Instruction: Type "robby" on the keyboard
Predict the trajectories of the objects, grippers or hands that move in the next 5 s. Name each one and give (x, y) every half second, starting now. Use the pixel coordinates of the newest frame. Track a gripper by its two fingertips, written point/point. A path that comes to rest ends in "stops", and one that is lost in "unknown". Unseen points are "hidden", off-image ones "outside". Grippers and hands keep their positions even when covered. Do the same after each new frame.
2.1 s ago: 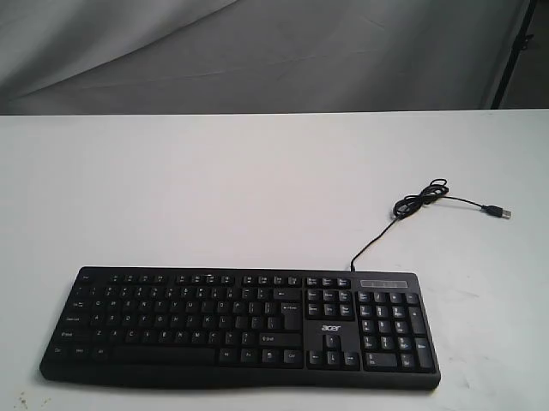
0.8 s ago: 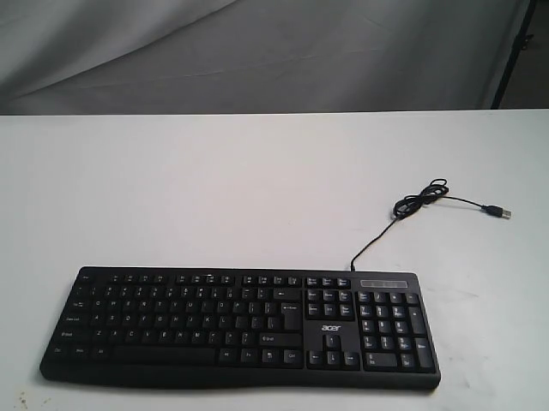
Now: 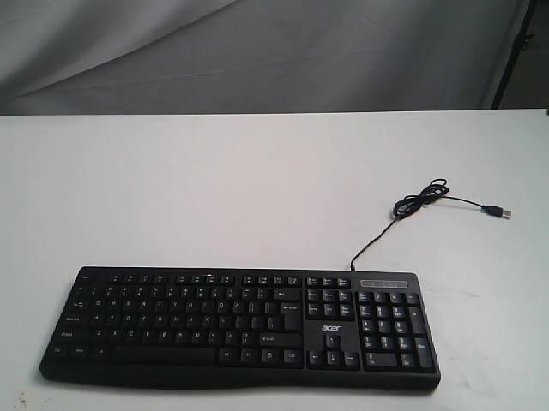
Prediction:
robot's right gripper: outside (266, 161)/(266, 161) (152, 216)/(152, 216) (123, 257)/(123, 257) (122, 275)/(122, 275) (129, 289)/(129, 289) (134, 296)/(134, 296) (137, 300)/(137, 300) (137, 298)/(137, 298) (176, 274)/(176, 274) (218, 289)/(218, 289)

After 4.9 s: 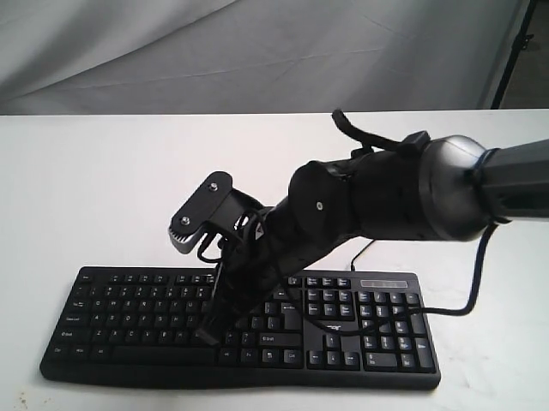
robot's right gripper: (219, 286)/(219, 286) (218, 287)/(218, 287) (215, 296)/(215, 296) (216, 298)/(216, 298) (143, 305)/(143, 305) (150, 335)/(150, 335) (150, 328)/(150, 328) (154, 331)/(154, 331) (149, 320)/(149, 320) (155, 330)/(155, 330) (152, 277)/(152, 277)

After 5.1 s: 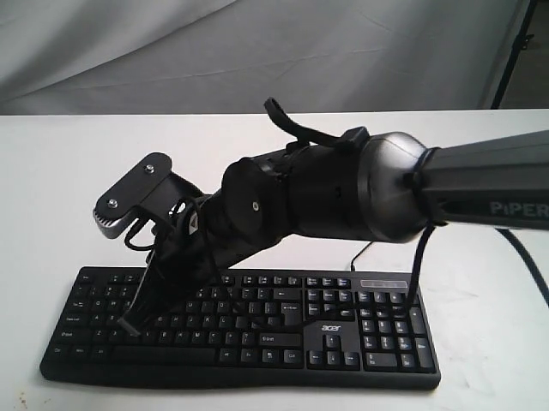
robot's right gripper: (155, 274)/(155, 274) (160, 280)/(160, 280) (168, 287)/(168, 287) (172, 296)/(172, 296) (173, 296)/(173, 296) (173, 296)/(173, 296) (173, 297)/(173, 297) (172, 293)/(172, 293) (168, 272)/(168, 272) (266, 204)/(266, 204) (300, 183)/(300, 183)

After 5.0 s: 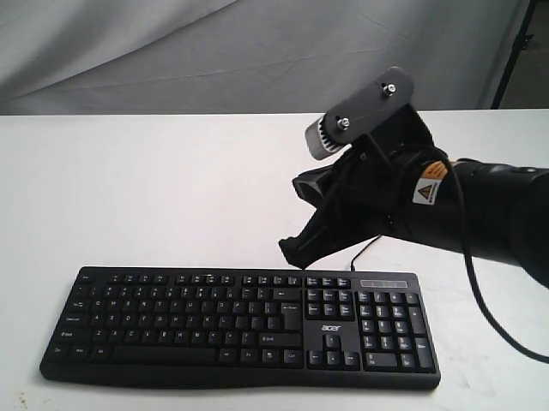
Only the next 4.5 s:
robot's right gripper: (300, 183)/(300, 183) (521, 62)/(521, 62) outside outside outside outside outside outside stops

